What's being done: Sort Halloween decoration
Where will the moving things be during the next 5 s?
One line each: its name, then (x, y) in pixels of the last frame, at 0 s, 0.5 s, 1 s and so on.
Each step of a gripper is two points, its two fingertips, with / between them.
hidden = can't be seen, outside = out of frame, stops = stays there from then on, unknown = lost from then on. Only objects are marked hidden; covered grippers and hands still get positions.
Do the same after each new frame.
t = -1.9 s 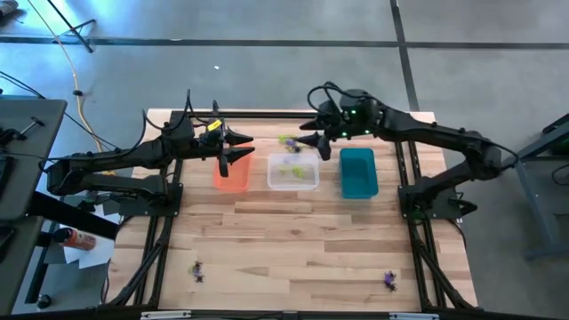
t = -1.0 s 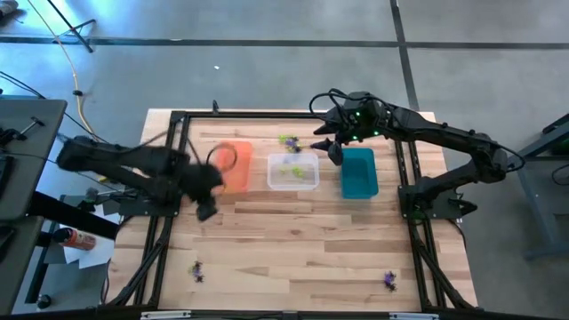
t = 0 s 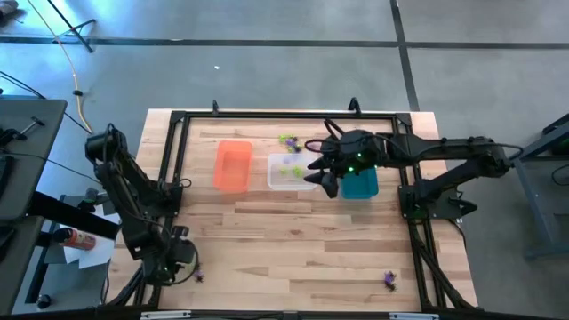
black toy spider: (197, 264) (204, 262) (210, 260) stops
robot's left gripper: (187, 256)/(184, 266) (191, 263)/(188, 273) (187, 267)/(187, 268) (185, 271)/(184, 272) (197, 255)/(195, 266) (199, 253)/(198, 264) (202, 254)/(202, 255) (207, 245)/(207, 245) (254, 178)/(254, 178) (271, 162)/(271, 162) (284, 159)/(284, 159)
robot's right gripper: (305, 179)/(309, 169) (306, 180)/(310, 169) (310, 182)/(313, 170) (311, 180)/(314, 167) (312, 180)/(315, 167) (312, 177)/(316, 164) (312, 174)/(317, 162) (312, 175)/(316, 162) (303, 179)/(305, 165) (301, 177)/(303, 163) (309, 167)/(312, 153)

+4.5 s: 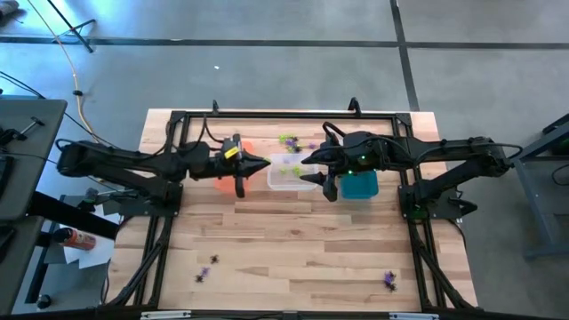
robot's left gripper: (271, 162)/(271, 162) (284, 159)/(284, 159) (292, 174)/(292, 174) (291, 173)/(291, 173) (289, 161)/(293, 169) (269, 152)/(271, 163) (259, 164)/(260, 174) (252, 144)/(254, 154) (253, 106)/(260, 113) (250, 97)/(257, 103) (253, 100)/(259, 106)
robot's right gripper: (301, 177)/(303, 163) (309, 167)/(312, 153) (311, 162)/(315, 149) (311, 162)/(315, 149) (311, 162)/(315, 148) (313, 168)/(316, 154) (319, 188)/(320, 175) (301, 149)/(309, 143) (303, 136)/(312, 134) (297, 141)/(305, 141) (299, 141)/(305, 139)

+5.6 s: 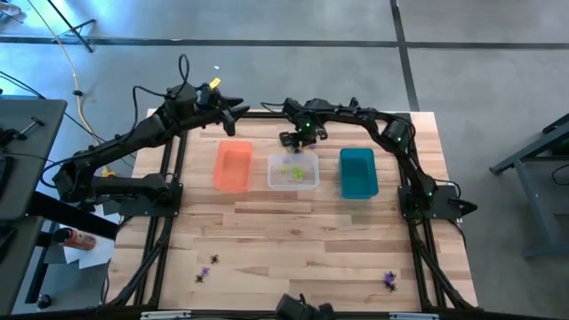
robot's right gripper: (295, 148)/(301, 147) (299, 145)/(300, 145) (302, 127)/(302, 127) (297, 140)/(302, 139) (294, 143)/(302, 143) (297, 142)/(302, 142) (300, 139)/(301, 139) (298, 129)/(300, 129) (295, 130)/(300, 129) (280, 138)/(286, 137) (287, 143)/(291, 141)

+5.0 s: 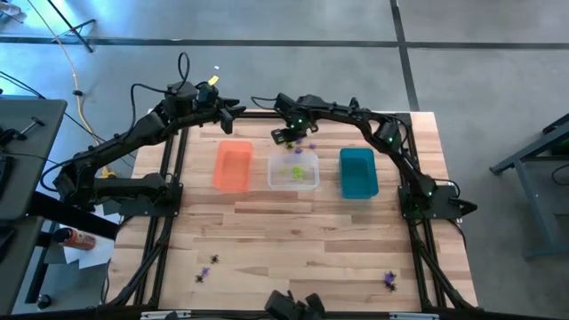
green toy spider: hidden hidden (283, 139) (283, 139) hidden hidden hidden hidden hidden (266, 140) (266, 140)
robot's left gripper: (239, 102)/(245, 108) (239, 102)/(245, 108) (271, 117)/(271, 118) (283, 135)/(283, 135) (282, 141)/(282, 141) (272, 138)/(272, 138) (260, 143)/(260, 143) (272, 131)/(272, 131) (270, 138)/(270, 138) (272, 131)/(272, 131) (268, 131)/(268, 131)
robot's right gripper: (287, 143)/(291, 141) (295, 139)/(296, 138) (320, 102)/(320, 102) (321, 99)/(321, 99) (318, 102)/(318, 102) (318, 102)/(318, 102) (315, 99)/(315, 99) (314, 97)/(314, 97) stops

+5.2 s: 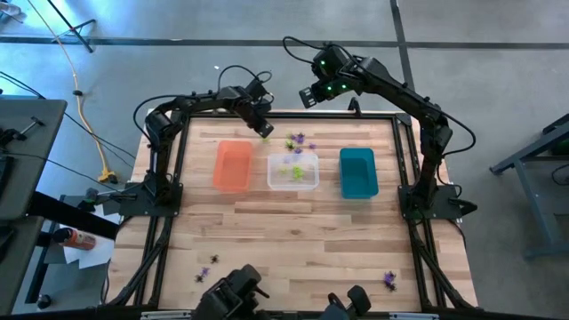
robot's left gripper: (266, 132)/(266, 132) (264, 137)/(264, 137) (262, 132)/(262, 132) (260, 131)/(260, 131) (263, 132)/(263, 132) (267, 140)/(267, 140) (271, 134)/(271, 134) (264, 126)/(264, 126) (259, 123)/(263, 127) (257, 126)/(264, 132) (259, 129)/(262, 133)

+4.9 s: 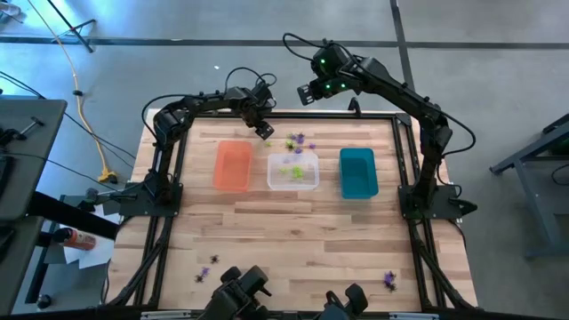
robot's left gripper: (258, 129)/(263, 134) (256, 119)/(257, 119) (270, 119)/(270, 119) (275, 136)/(275, 136) (282, 151)/(282, 151) (284, 154)/(284, 154) (284, 159)/(284, 159) stops
robot's right gripper: (309, 92)/(309, 92) (309, 92)/(309, 92) (312, 111)/(312, 111) (306, 137)/(306, 137) (327, 157)/(327, 157) (309, 163)/(309, 163) (297, 163)/(297, 155) (290, 166)/(290, 156) (287, 165)/(287, 155) (287, 160)/(287, 155) (284, 163)/(284, 159)

